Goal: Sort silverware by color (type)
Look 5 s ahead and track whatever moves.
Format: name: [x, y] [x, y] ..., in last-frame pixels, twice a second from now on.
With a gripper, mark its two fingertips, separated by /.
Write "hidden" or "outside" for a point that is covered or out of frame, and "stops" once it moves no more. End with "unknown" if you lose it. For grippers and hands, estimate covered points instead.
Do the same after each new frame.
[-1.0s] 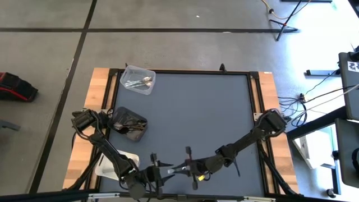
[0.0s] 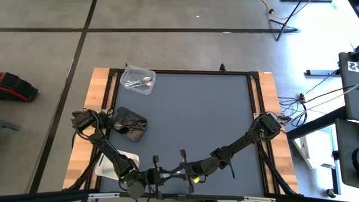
spoon with pale green handle: [171, 175] [162, 182] [123, 166] [120, 167] [118, 169] stops
robot's left gripper: [176, 173]/[176, 174] [167, 181]/[167, 182] [135, 166]/[135, 167] [122, 160]/[122, 162] [121, 159]/[121, 162] [122, 161]/[123, 166] [145, 151]/[145, 157] [164, 144]/[163, 150] [159, 133]/[157, 137] [147, 113]/[147, 117] [144, 112]/[144, 116]
robot's right gripper: [168, 174]/[167, 173] [179, 189]/[177, 180] [190, 192]/[187, 184] [194, 186]/[192, 179] [193, 183]/[192, 175] [193, 182]/[192, 174] [199, 171]/[199, 169] [206, 144]/[206, 144] [215, 126]/[215, 126] [221, 121]/[221, 121] [223, 119]/[223, 119]

